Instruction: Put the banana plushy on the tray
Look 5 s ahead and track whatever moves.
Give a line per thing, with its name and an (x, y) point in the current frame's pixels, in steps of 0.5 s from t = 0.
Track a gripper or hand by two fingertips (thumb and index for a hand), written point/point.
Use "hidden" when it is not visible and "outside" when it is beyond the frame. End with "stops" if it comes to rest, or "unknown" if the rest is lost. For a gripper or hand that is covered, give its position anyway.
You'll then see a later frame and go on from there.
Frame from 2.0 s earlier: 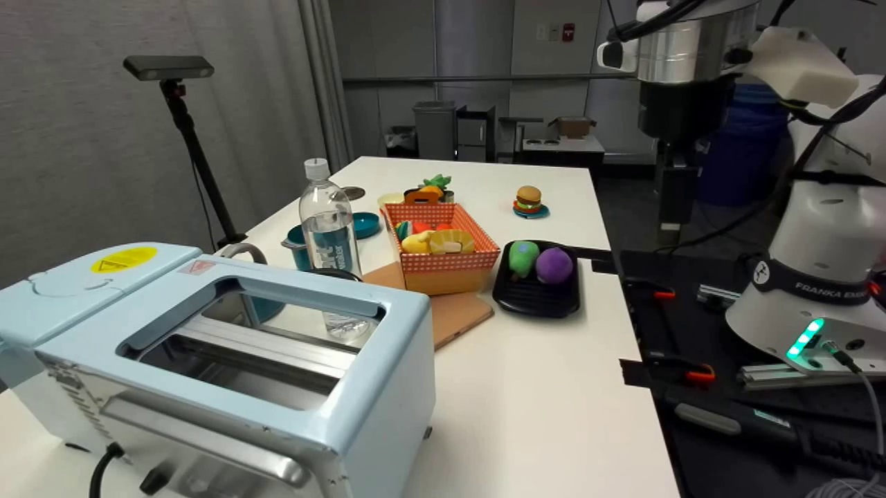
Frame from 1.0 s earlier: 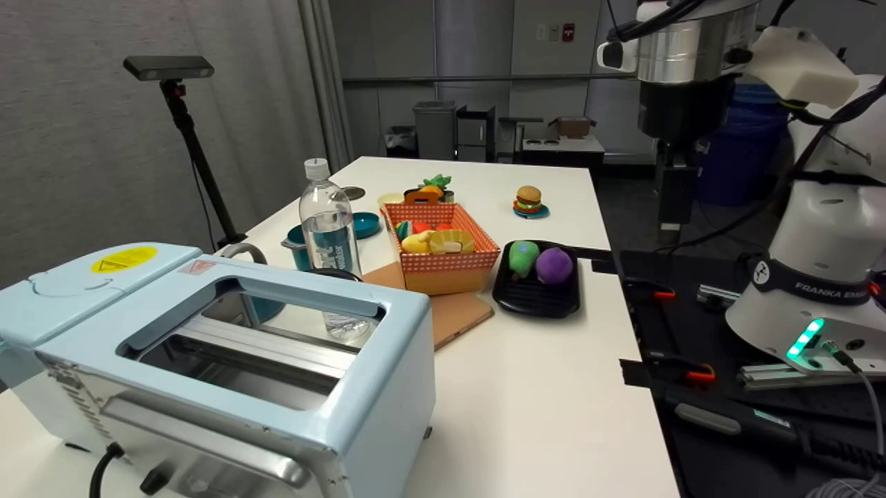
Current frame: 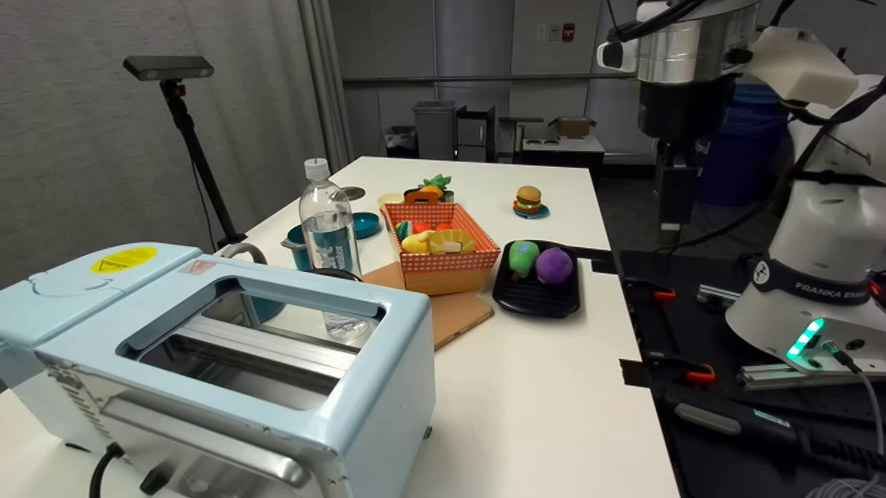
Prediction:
black robot gripper: (667, 249)/(676, 221) (667, 249)/(676, 221) (667, 249)/(676, 221) (667, 249)/(676, 221) (667, 249)/(676, 222) (667, 250)/(676, 222) (666, 263)/(675, 234) (655, 266)/(666, 235) (629, 256)/(646, 223) (607, 242)/(626, 210) (599, 228)/(620, 197)
human hand: outside outside outside outside outside outside outside (775, 170)/(767, 181) (764, 171)/(756, 181) (754, 173)/(744, 182) (743, 172)/(731, 181)

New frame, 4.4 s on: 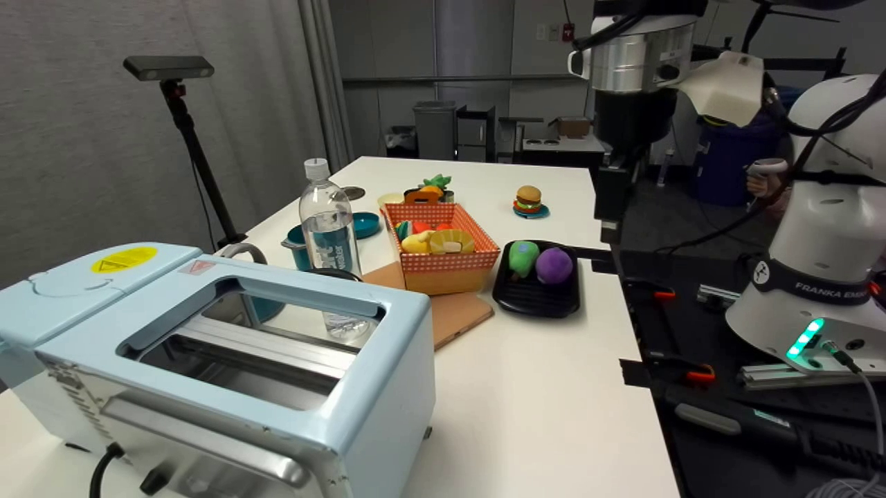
black robot gripper: (609, 245)/(627, 213) (600, 229)/(621, 199) (597, 223)/(619, 193) (593, 217)/(617, 188) (584, 207)/(612, 182) (572, 196)/(603, 176) (550, 182)/(584, 168) (529, 168)/(565, 160) (510, 166)/(546, 159) (493, 175)/(526, 163) (491, 177)/(525, 163)
human hand: (756, 173)/(748, 183) (744, 172)/(732, 181) outside outside outside outside outside (753, 201)/(743, 209) outside outside outside

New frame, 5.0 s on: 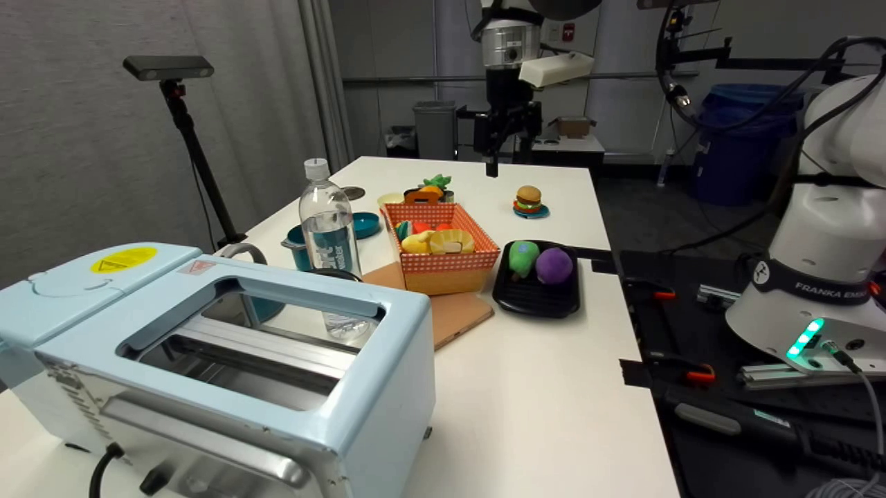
black robot gripper: (491, 177)/(525, 163) (482, 178)/(516, 166) (458, 177)/(491, 163) (439, 193)/(469, 174) (431, 215)/(456, 189) (431, 225)/(454, 197) (432, 227)/(452, 198) (432, 227)/(448, 198) (431, 227)/(446, 198) (423, 229)/(439, 200) (418, 258)/(429, 225)

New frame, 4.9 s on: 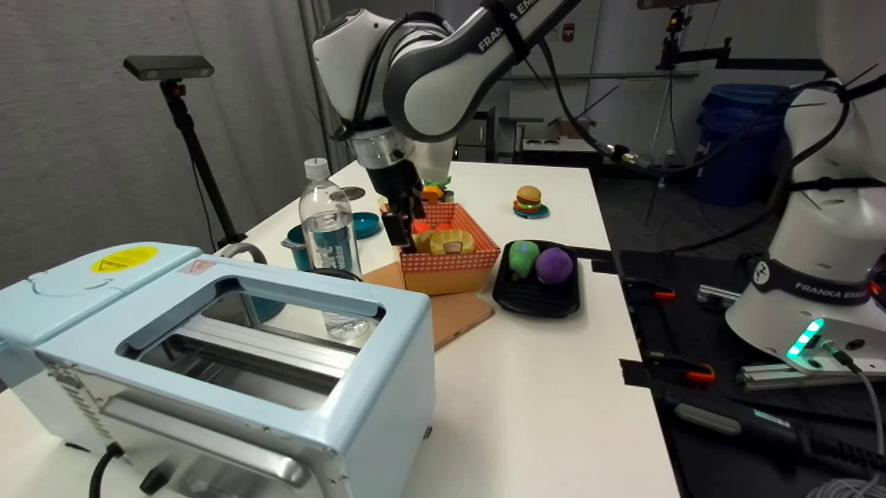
yellow banana plushy: (435, 242) (446, 249) (446, 248) (443, 242) (434, 226) (427, 212) (431, 205) (445, 203) (463, 204) (482, 204) (496, 211)
red tomato plushy: (432, 234) (422, 234) (421, 235) (425, 236) (439, 240) (448, 242) stops
black robot gripper: (411, 255)/(422, 221) (438, 266)/(446, 237) (446, 258)/(450, 240) (447, 246)/(448, 237) (437, 230)/(439, 220) (431, 216)/(433, 206) (435, 209)/(437, 200) (448, 208)/(451, 200) (466, 209)/(470, 200) (485, 210)/(488, 201) (499, 216)/(503, 208)

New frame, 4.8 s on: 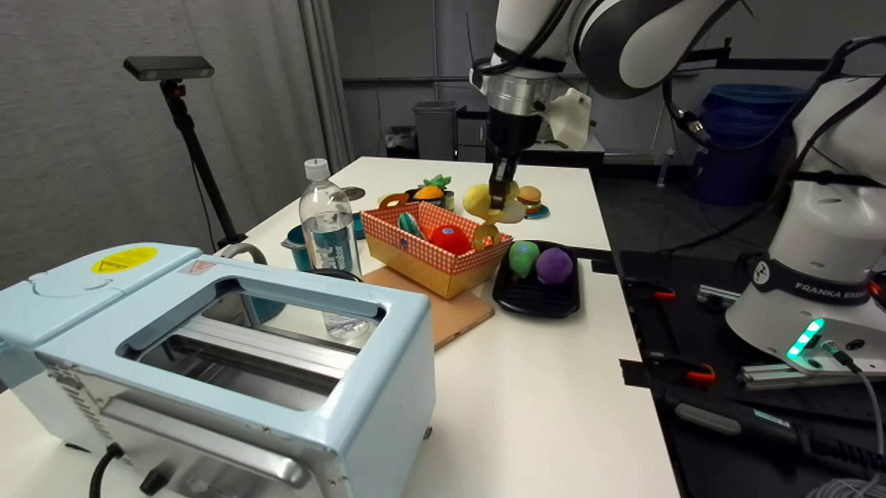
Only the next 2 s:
yellow banana plushy: (493, 205) (500, 222) (507, 238) (516, 259) (522, 274)
black robot gripper: (496, 210)/(500, 202) (504, 226)/(508, 217) (512, 241)/(517, 232) (519, 258)/(523, 247) (523, 270)/(527, 259)

